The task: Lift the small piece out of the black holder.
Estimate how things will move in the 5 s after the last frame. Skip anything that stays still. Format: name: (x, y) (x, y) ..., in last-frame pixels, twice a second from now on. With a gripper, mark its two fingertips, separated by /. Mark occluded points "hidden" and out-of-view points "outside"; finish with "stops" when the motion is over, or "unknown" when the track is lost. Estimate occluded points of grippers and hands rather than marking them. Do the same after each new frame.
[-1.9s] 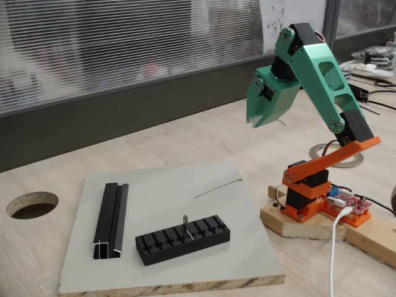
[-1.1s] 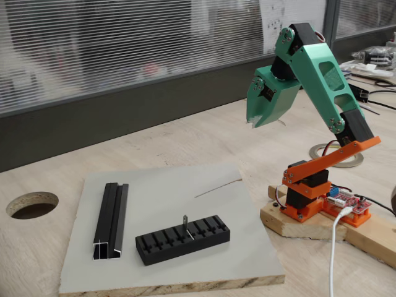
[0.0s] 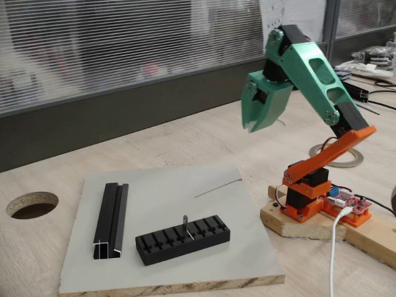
gripper: (268, 140)/(272, 139) (214, 162)/(215, 160) (214, 200)/(214, 197) (190, 207)/(189, 205) (190, 208)/(189, 205) (190, 208)/(189, 205) (193, 216)/(188, 204) (197, 228)/(191, 216) (200, 233)/(193, 221) (197, 226)/(193, 213) (198, 229)/(193, 216)

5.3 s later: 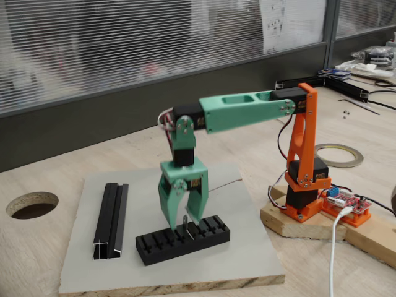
small metal L-bracket: (187, 228) (187, 228) (188, 228) (189, 226) (184, 227) (182, 225) (174, 198) (172, 167) (178, 142) (176, 132) (178, 121)
gripper: (199, 230)/(194, 218) (200, 234)/(196, 221) (200, 233)/(196, 221) (198, 232)/(197, 229) (186, 234)/(185, 231) (185, 231)/(184, 229) (171, 205)/(171, 203) (171, 164)/(170, 162) (175, 147)/(174, 145) (174, 139)/(174, 136) (178, 126)/(179, 124)

